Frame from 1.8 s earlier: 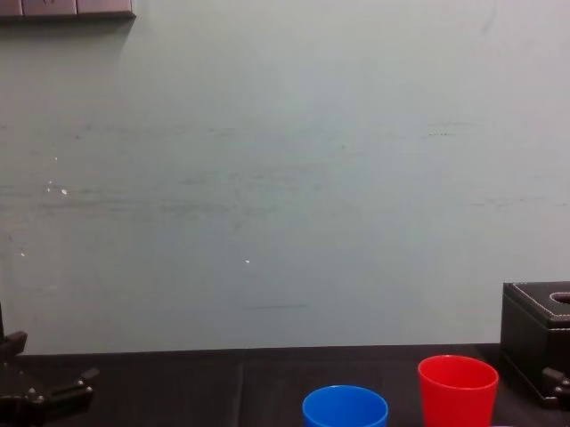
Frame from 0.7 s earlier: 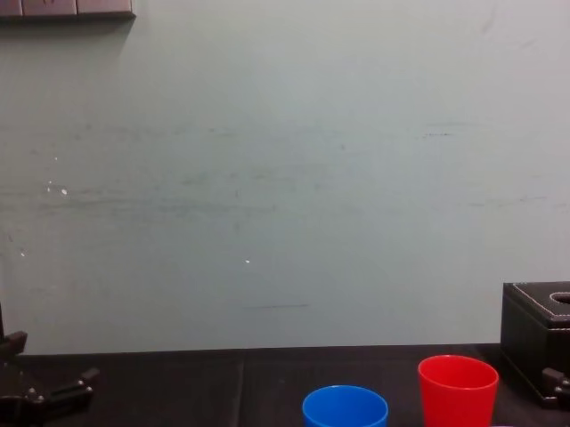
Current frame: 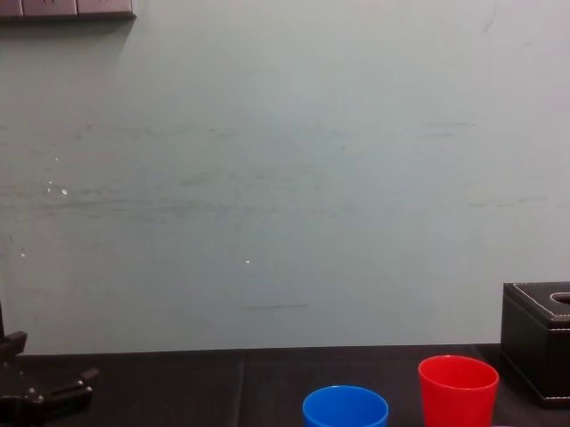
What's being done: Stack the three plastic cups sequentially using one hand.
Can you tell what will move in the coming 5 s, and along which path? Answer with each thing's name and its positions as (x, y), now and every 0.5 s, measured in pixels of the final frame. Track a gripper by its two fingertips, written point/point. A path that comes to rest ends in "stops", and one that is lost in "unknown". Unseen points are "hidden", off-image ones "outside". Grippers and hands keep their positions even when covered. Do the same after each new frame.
purple plastic cup: hidden hidden hidden hidden hidden hidden (509, 420) (504, 358) (488, 316) (463, 308) (453, 312)
right gripper: outside outside outside outside outside outside outside outside (449, 313)/(507, 283) (426, 306)/(479, 278) (417, 310)/(468, 284)

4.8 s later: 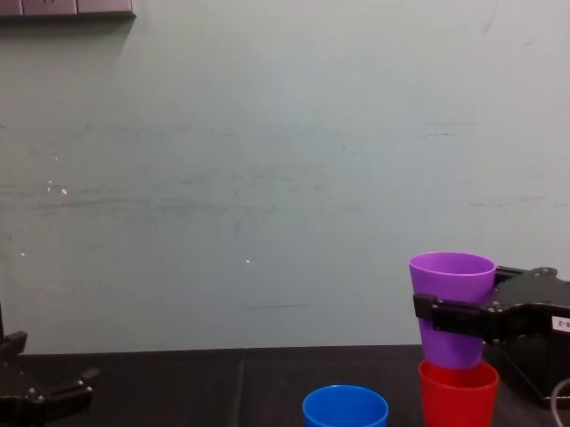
purple plastic cup: (452, 308) (453, 318) (454, 328) (455, 339) (455, 349) (454, 369) (454, 385) stops
right gripper: (417, 305)/(468, 278) (418, 318)/(468, 291) (419, 330)/(469, 304) (420, 343)/(470, 316) (421, 355)/(470, 326) (418, 357)/(471, 325) (419, 345)/(475, 308) (423, 364)/(479, 337) (418, 425)/(471, 425) (380, 425)/(432, 420) (342, 425)/(392, 413)

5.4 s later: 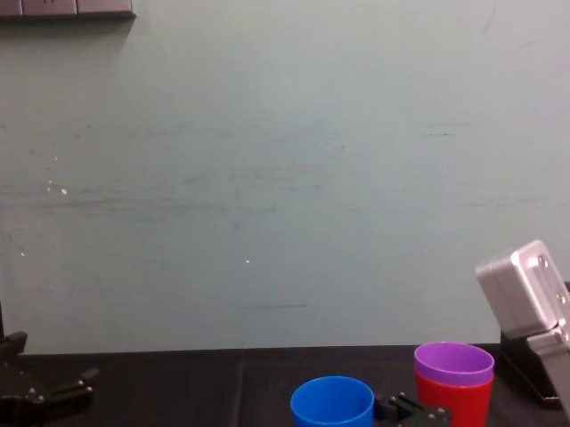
blue plastic cup: (332, 404) (339, 404) (339, 404) (339, 404) (350, 384) (381, 345) (417, 323) (454, 301) (460, 308) (458, 323) (456, 338)
right gripper: (312, 425)/(361, 408) (316, 425)/(365, 408) (312, 425)/(361, 403) (311, 425)/(360, 407) (318, 394)/(369, 372) (346, 335)/(399, 310) (383, 311)/(435, 288) (420, 286)/(470, 267) (426, 296)/(476, 276) (425, 315)/(474, 294) (423, 333)/(472, 311)

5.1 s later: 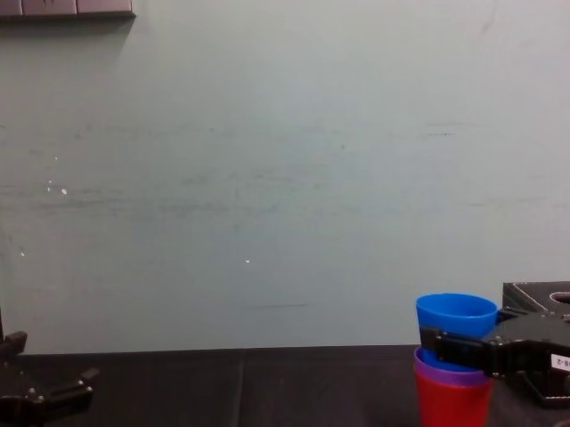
blue plastic cup: (456, 341) (455, 353) (455, 365) (454, 375) stops
right gripper: (423, 337)/(472, 315) (456, 340)/(507, 313) (488, 343)/(542, 311) (515, 351)/(568, 315) (520, 378)/(568, 342) (524, 402)/(568, 365) stops

